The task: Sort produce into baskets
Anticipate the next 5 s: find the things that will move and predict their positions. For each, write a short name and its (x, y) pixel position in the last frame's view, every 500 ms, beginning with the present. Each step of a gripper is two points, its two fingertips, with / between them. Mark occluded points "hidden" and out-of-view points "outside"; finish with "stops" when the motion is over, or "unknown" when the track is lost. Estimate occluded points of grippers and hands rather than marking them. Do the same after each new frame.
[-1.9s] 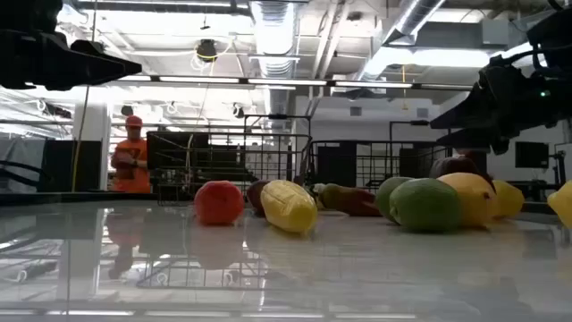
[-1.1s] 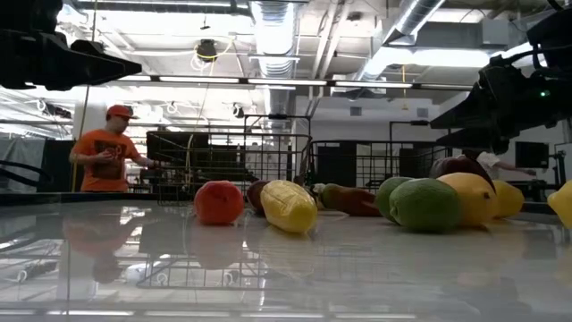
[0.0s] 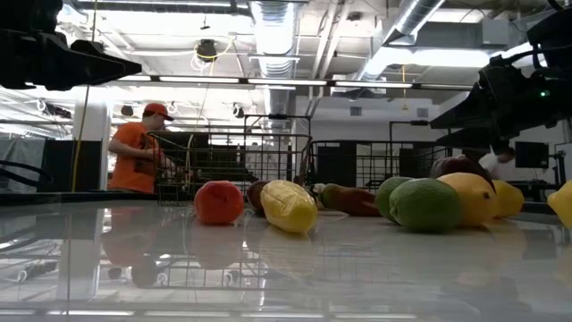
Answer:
red chili pepper with green top: (351, 200) (351, 200) (351, 200) (351, 200) (351, 200) (351, 197) (350, 187) (352, 138) (354, 122) (356, 153) (358, 184)
robot's left gripper: (140, 69)/(125, 70) (129, 45)/(99, 25) (133, 25)/outside outside (138, 20)/outside outside outside (223, 25)/(224, 13) (219, 44)/(223, 36) (198, 23)/(199, 10) (195, 26)/(196, 11)
robot's right gripper: (431, 129)/(438, 145) (426, 112)/(434, 132) (426, 106)/(429, 128) (424, 103)/(413, 113) (355, 151)/(353, 152) (354, 212)/(354, 206) (350, 195)/(353, 193) (327, 97)/(333, 101) (341, 114)/(352, 115) (310, 100)/(321, 112) (268, 147)/(281, 155)

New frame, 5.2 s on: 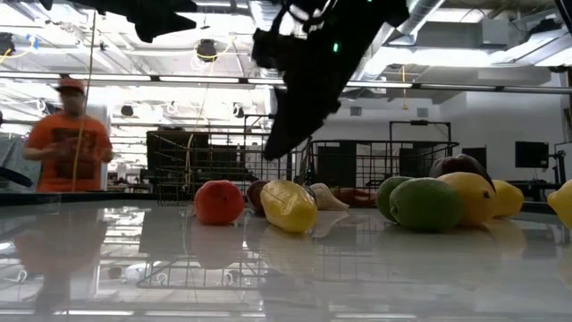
reddish-brown sweet potato: (263, 198) (265, 198) (267, 198) (269, 198) (269, 198) (269, 194) (275, 165) (319, 98) (360, 128) (374, 197) (379, 201)
yellow corn cob: (289, 207) (302, 206) (316, 205) (324, 206) stops
robot's left gripper: (195, 26)/(196, 11) (195, 26)/(196, 14) (194, 32)/(195, 21) (194, 33)/(195, 22) (194, 33)/(195, 22) (194, 33)/(195, 22) (193, 33)/(195, 23) (193, 34)/(195, 23) (193, 34)/(195, 23) (193, 37)/(194, 26) (191, 42)/(193, 31)
robot's right gripper: (266, 162)/(274, 158) (261, 178)/(252, 157) (264, 199)/(256, 181) (269, 194)/(263, 181) (278, 192)/(273, 180) (273, 190)/(272, 188) (265, 134)/(265, 133) (322, 38)/(322, 38) (355, 65)/(355, 65) (357, 90)/(362, 92) (358, 161)/(369, 165)

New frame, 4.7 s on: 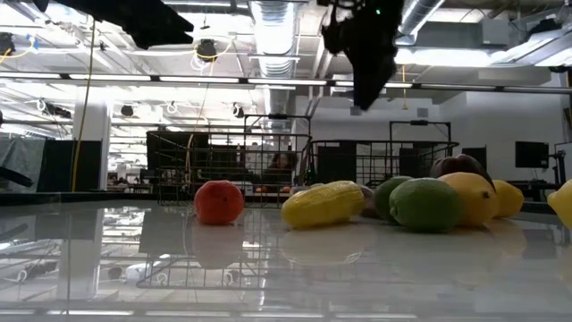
reddish-brown sweet potato: (379, 201) (379, 201) (381, 201) (382, 181) (377, 124) hidden hidden hidden hidden hidden hidden
yellow corn cob: (323, 204) (323, 204) (323, 204) (323, 204) (323, 204) (323, 204) (323, 204) (320, 204) (319, 203) (331, 153) (349, 92)
robot's right gripper: (357, 108)/(364, 113) (354, 177)/(367, 180) (355, 208)/(368, 208) (366, 207)/(369, 205) (353, 104)/(356, 99) (366, 114)/(371, 108) (325, 119)/(311, 119) (339, 196)/(313, 186) (344, 203)/(328, 196) (339, 124)/(332, 121) (360, 87)/(358, 85)

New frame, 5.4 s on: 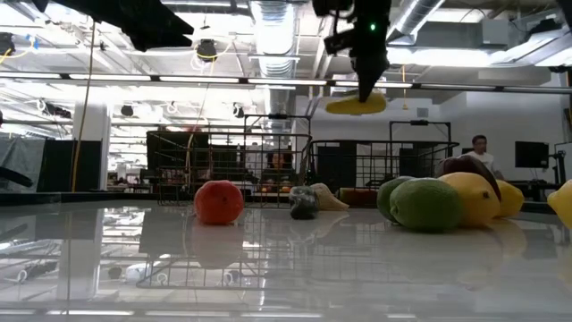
yellow corn cob: (357, 105) (423, 174) hidden hidden hidden hidden hidden hidden hidden hidden hidden
orange carrot: (219, 202) (219, 202) (219, 202) (213, 202) (208, 203) (202, 203) (255, 167) (325, 99) (355, 80) hidden hidden
robot's left gripper: (191, 44)/(193, 34) (191, 44)/(192, 34) (191, 44)/(192, 33) (192, 36)/(189, 18) (193, 25)/(190, 7) (191, 23)/(189, 6) (191, 25)/(188, 9) (191, 25)/(188, 9) (190, 26)/(188, 10) (190, 29)/(187, 13) (188, 34)/(186, 18)
robot's right gripper: (363, 102)/(362, 98) (369, 106)/(372, 104) (304, 106)/(308, 112) (255, 77)/(270, 94) (180, 133)/(210, 143) (207, 218)/(236, 210) (252, 216)/(260, 210) (335, 80)/(340, 73) (365, 106)/(371, 97) (353, 111)/(358, 105) (442, 136)/(436, 132)

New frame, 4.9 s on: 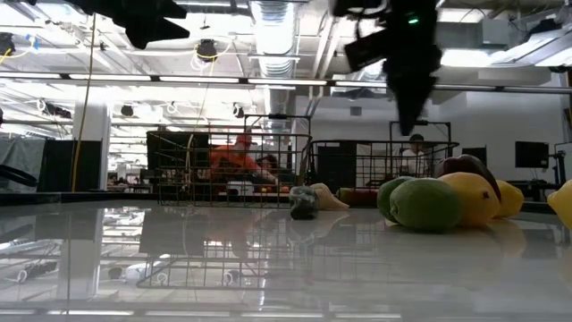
green lime: (401, 200) (401, 200) (401, 200) (408, 199) (402, 189) (382, 157) (353, 123) (274, 91) (249, 189) (231, 192) (233, 192)
dark green cucumber: (304, 202) (304, 202) (304, 202) (304, 202) (304, 202) (304, 202) (304, 202) (304, 202) (304, 202) (306, 202) (320, 202)
robot's right gripper: (409, 137)/(407, 132) (464, 129)/(458, 133) (395, 180)/(380, 175) (416, 200)/(398, 192) (406, 194)/(396, 190) (369, 121)/(363, 117) (361, 124)/(358, 120) (263, 68)/(268, 69) (280, 79)/(288, 86) (284, 141)/(304, 142) (290, 192)/(316, 189)

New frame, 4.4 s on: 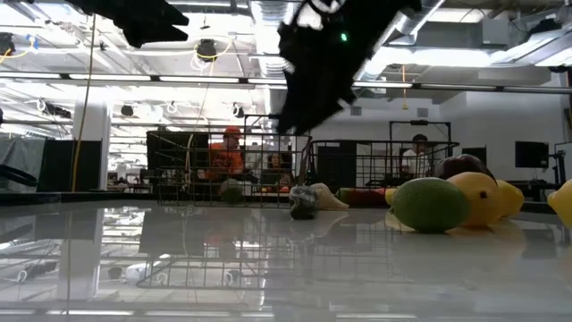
dark green cucumber: (304, 202) (318, 202) (333, 202) (330, 144) (327, 85) (346, 108) (359, 141) (366, 188) (367, 198) stops
robot's right gripper: (279, 132)/(296, 135) (288, 189)/(314, 186) (307, 212)/(324, 203) (313, 190)/(319, 187) (305, 88)/(311, 93) (318, 95)/(325, 94) (354, 127)/(364, 124) (341, 137)/(348, 137) (323, 194)/(335, 186) (322, 199)/(336, 190) (327, 201)/(332, 198)

